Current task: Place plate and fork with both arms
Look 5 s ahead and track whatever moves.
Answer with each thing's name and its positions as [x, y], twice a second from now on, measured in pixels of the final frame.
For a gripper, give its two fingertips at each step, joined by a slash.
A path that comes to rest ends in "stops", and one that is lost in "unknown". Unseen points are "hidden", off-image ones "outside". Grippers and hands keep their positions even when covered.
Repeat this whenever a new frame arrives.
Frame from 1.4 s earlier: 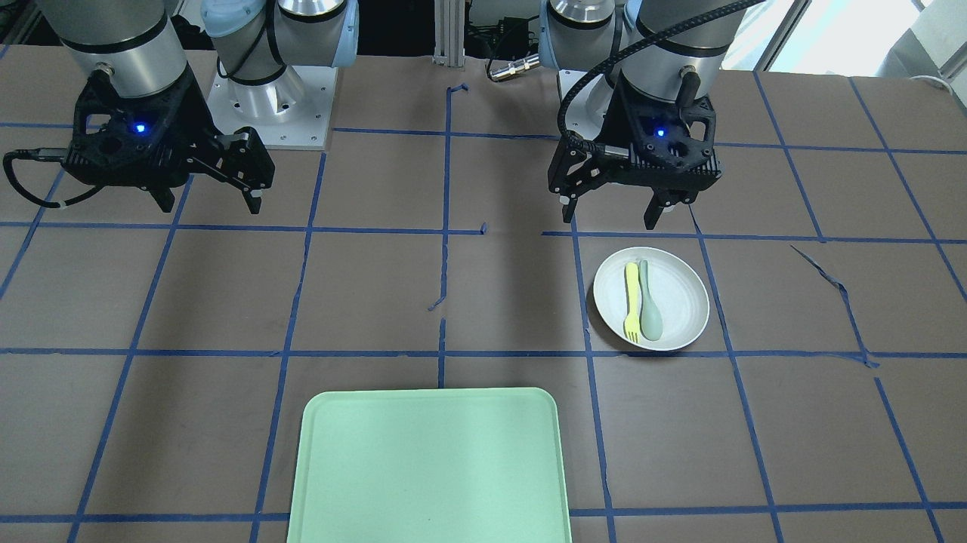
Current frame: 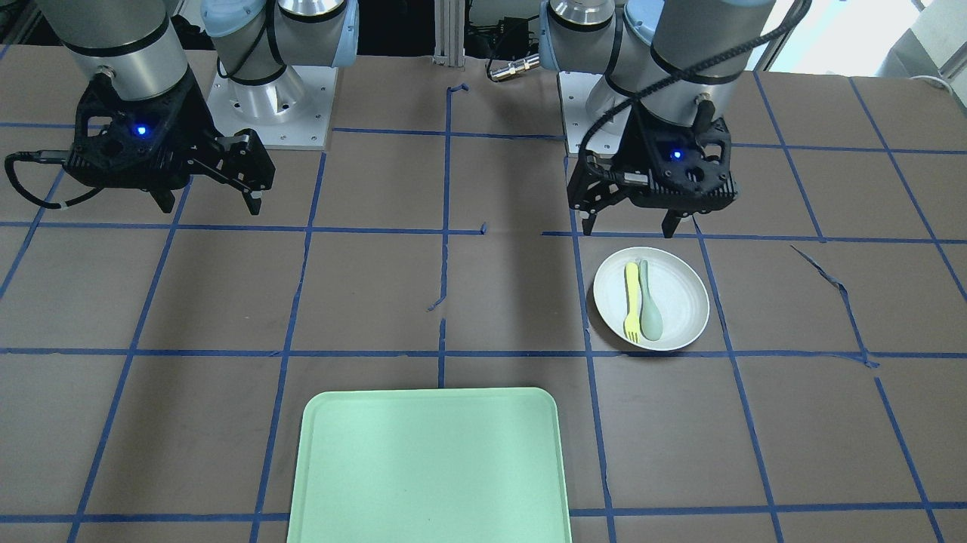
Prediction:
white round plate: [651, 299] [651, 299] [651, 299] [652, 299] [654, 299] [640, 315] [593, 355] [499, 427] [459, 462] [444, 481] [440, 486]
yellow plastic fork: [632, 302] [632, 302] [632, 302] [632, 301] [634, 300] [620, 318] [574, 359] [481, 431] [442, 469] [428, 490] [425, 496]
pale green spoon: [650, 300] [650, 300] [650, 300] [651, 300] [652, 299] [638, 315] [593, 352] [501, 417] [463, 454] [450, 478] [446, 484]
robot's left gripper: [662, 233]/[589, 231] [734, 272]/[673, 271] [742, 288]/[694, 287] [720, 295]/[690, 295] [705, 298]/[696, 298] [700, 309]/[698, 309] [657, 338]/[654, 337] [561, 413]/[559, 413] [511, 471]/[509, 472] [506, 480]/[502, 480] [541, 462]/[494, 467]

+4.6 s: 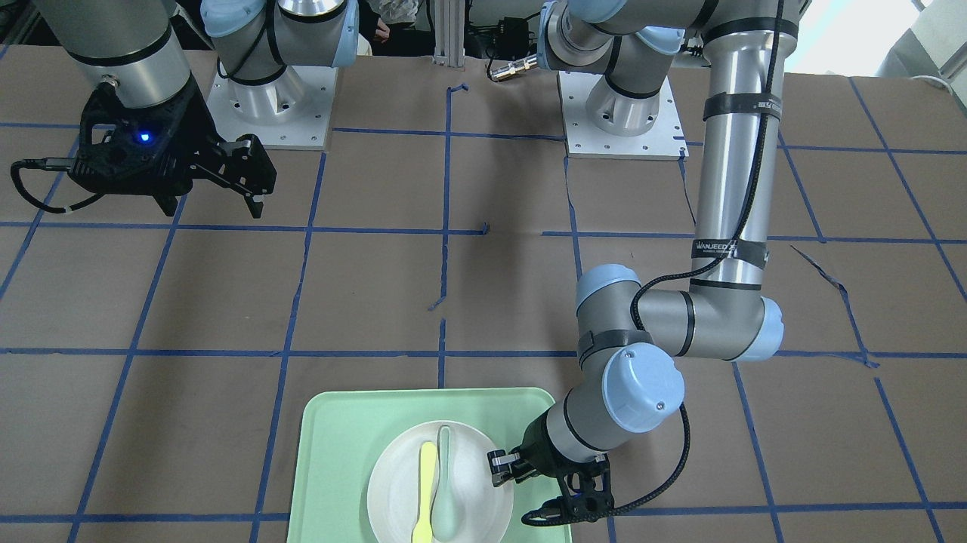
robot's left gripper: [511, 478]/[497, 480] [559, 442]/[505, 448] [599, 342]/[537, 340] [652, 240]/[579, 238] [663, 219]/[588, 217] [660, 219]/[586, 217] stops
robot's right gripper: [256, 213]/[177, 211] [256, 213]/[177, 211] [255, 212]/[176, 210] [255, 212]/[176, 210] [255, 219]/[176, 219] [289, 291]/[207, 297] [352, 392]/[279, 396] [403, 439]/[347, 442] [417, 478]/[378, 479] [432, 476]/[401, 477] [439, 474]/[409, 476]

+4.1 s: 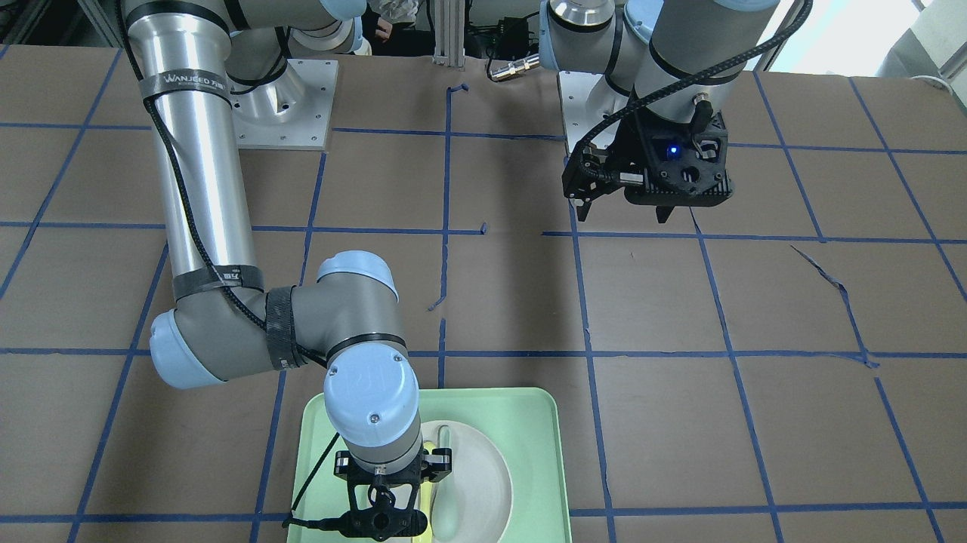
yellow plastic fork: [425, 496] [425, 496] [425, 496] [425, 496] [425, 496] [425, 496] [424, 496] [423, 496] [421, 496] [414, 493] [382, 489]
robot's right gripper: [418, 480]/[381, 480] [436, 475]/[405, 476] [439, 475]/[409, 476] [438, 478]/[409, 479] [438, 480]/[411, 481] [438, 485]/[410, 485] [430, 486]/[403, 487] [430, 488]/[403, 488] [427, 487]/[412, 487] [423, 487]/[410, 487] [366, 483]/[353, 483]

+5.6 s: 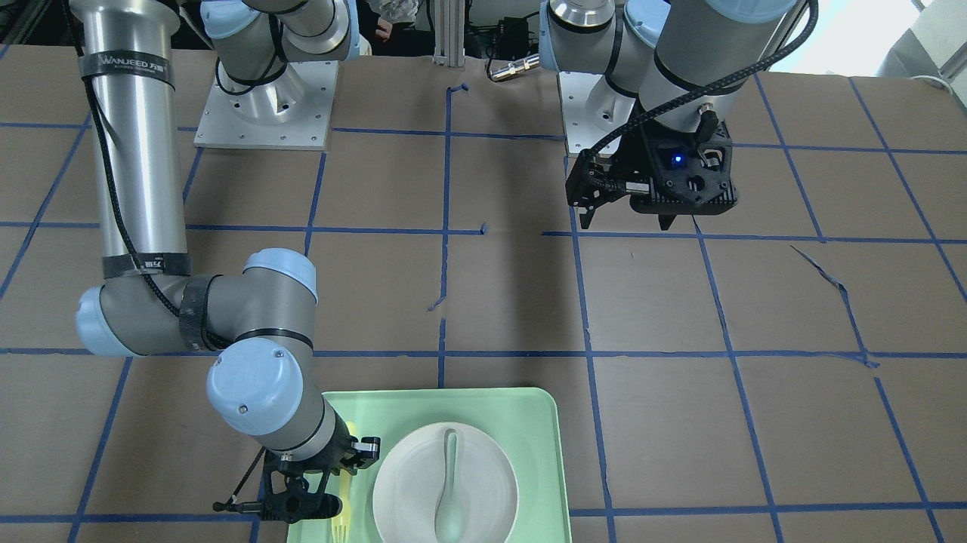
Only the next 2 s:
robot's right gripper: [352, 467]/[340, 467] [350, 413]/[285, 418] [302, 249]/[221, 249] [300, 171]/[220, 170] [308, 185]/[230, 185]

